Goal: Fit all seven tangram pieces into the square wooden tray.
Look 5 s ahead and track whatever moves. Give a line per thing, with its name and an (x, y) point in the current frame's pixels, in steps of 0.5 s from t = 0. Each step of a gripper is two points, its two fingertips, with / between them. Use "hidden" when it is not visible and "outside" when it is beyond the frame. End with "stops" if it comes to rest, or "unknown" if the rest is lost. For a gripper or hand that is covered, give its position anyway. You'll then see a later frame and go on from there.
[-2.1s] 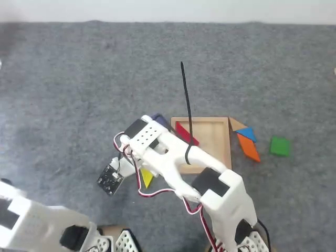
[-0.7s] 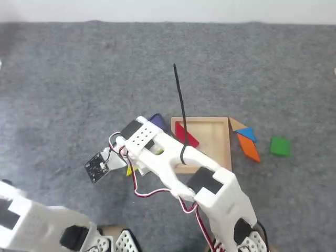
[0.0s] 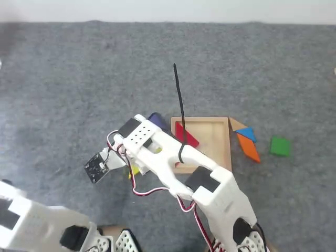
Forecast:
yellow triangle: (144, 160) (145, 161) (152, 155) (169, 137) (205, 135) (202, 143) (210, 146) (212, 148) (211, 148) stops
right gripper: (150, 166)/(142, 154) (150, 165)/(142, 154) (156, 160)/(150, 149) (168, 144)/(171, 130) (197, 133)/(213, 130) (190, 133)/(214, 141) (189, 133)/(227, 149) (194, 140)/(225, 135) (211, 143)/(230, 140) (208, 146)/(226, 138) (206, 143)/(223, 135)

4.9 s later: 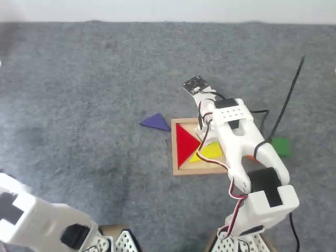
yellow triangle: (209, 149) (209, 149) (212, 149) (209, 152) (207, 154) (201, 158) (206, 157) (211, 156) (212, 155) (214, 153) (216, 151)
right gripper: (207, 144)/(224, 135) (204, 140)/(220, 131) (211, 140)/(227, 133) (216, 143)/(231, 138) (215, 146)/(230, 141) (212, 143)/(227, 138) (211, 145)/(226, 139) (213, 147)/(228, 141) (219, 149)/(234, 145) (212, 154)/(226, 147) (205, 158)/(219, 150)

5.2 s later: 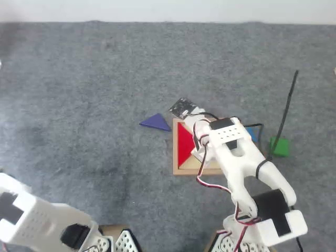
yellow triangle: (217, 150) (217, 145) (216, 140) (216, 139) (216, 139) (216, 139) (216, 139) (217, 140) stops
left gripper: outside outside outside outside outside (218, 151)/(205, 134) (218, 154)/(206, 136) (217, 154)/(207, 137) (216, 154)/(209, 138) (219, 159)/(211, 138) (216, 153)/(211, 138)
right gripper: (203, 160)/(216, 151) (208, 154)/(222, 146) (213, 148)/(228, 142) outside outside outside outside outside outside outside outside

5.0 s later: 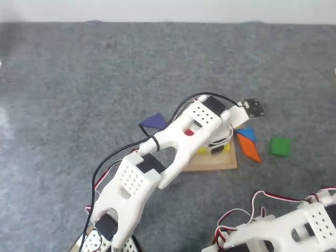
yellow triangle: (217, 142) (216, 132) (216, 130) (216, 130) (217, 125) (219, 118) (220, 112) stops
square wooden tray: (204, 142) (205, 136) (205, 134) (205, 134) (207, 130) (209, 125) (211, 120) stops
red triangle: (187, 142) (189, 138) (189, 137) (189, 137) (191, 133) (194, 128) (196, 124) stops
small tan triangle: (236, 125) (237, 125) (237, 125) (237, 125) (241, 123) (245, 119) (248, 117) hidden hidden (248, 117) (248, 117)
small light blue triangle: (247, 133) (247, 133) (247, 133) (247, 133) (251, 132) (255, 130) (258, 129) hidden (258, 129) stops
orange parallelogram: (249, 148) (249, 148) (249, 148) (249, 148) (252, 147) (256, 146) (259, 145) stops
left gripper: (216, 153)/(211, 138) (212, 144)/(207, 131) (217, 135)/(209, 122) (225, 140)/(212, 125) (209, 119)/(194, 107) (187, 91)/(170, 84) (152, 77)/(133, 74) (83, 110)/(63, 112) (89, 130)/(71, 132) (94, 139)/(75, 140) (95, 140)/(76, 140)
right gripper: outside outside outside outside outside outside (279, 172)/(291, 175) (231, 136)/(245, 132) (217, 144)/(229, 138) (201, 158)/(212, 150) (198, 167)/(205, 157)

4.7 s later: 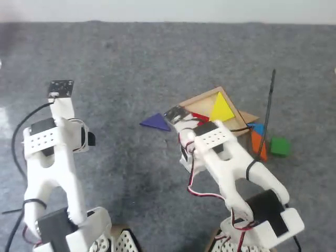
yellow triangle: (220, 112) (220, 112) (220, 112) (220, 112) (220, 116) (218, 133) (215, 140) stops
square wooden tray: (211, 120) (211, 120) (211, 120) (211, 120) (210, 123) (205, 136) (203, 142) stops
red triangle: (196, 124) (196, 124) (196, 124) (196, 124) (195, 126) (188, 136) (185, 141) stops
right gripper: (194, 165)/(205, 157) (200, 168)/(206, 157) (206, 172)/(207, 157) (214, 163)/(213, 148) (207, 160)/(206, 145) (186, 168)/(186, 154) (198, 165)/(205, 137) (225, 155)/(238, 114) (222, 154)/(229, 116) (220, 153)/(218, 119) (219, 152)/(218, 122)

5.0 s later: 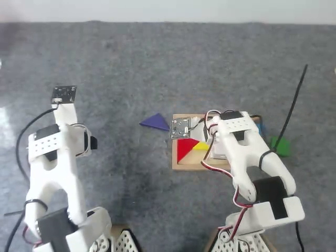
yellow triangle: (215, 140) (213, 141) (212, 145) (219, 142) (226, 139) (233, 136) (237, 132) (240, 129) (239, 127) (238, 124) (237, 123)
square wooden tray: (203, 142) (202, 141) (202, 141) (207, 140) (212, 139) (217, 139) (225, 136) (229, 135) stops
red triangle: (185, 141) (185, 139) (185, 139) (191, 137) (197, 134) (203, 132) (211, 129) (216, 127) stops
left gripper: (97, 144)/(79, 144) (97, 144)/(79, 144) (97, 144)/(79, 144) (97, 144)/(79, 144) (97, 144)/(79, 144) (97, 144)/(79, 144) (97, 144)/(79, 144) (98, 144)/(79, 144) (98, 144)/(79, 144) (98, 144)/(79, 144) (130, 132)/(111, 129)
right gripper: (219, 152)/(218, 122) (217, 153)/(211, 129) (214, 156)/(208, 137) (219, 152)/(216, 133) (224, 149)/(224, 130) (228, 145)/(232, 126) (231, 135)/(240, 118) (235, 129)/(248, 114) (242, 127)/(257, 116) (250, 125)/(266, 118) (267, 135)/(284, 133)

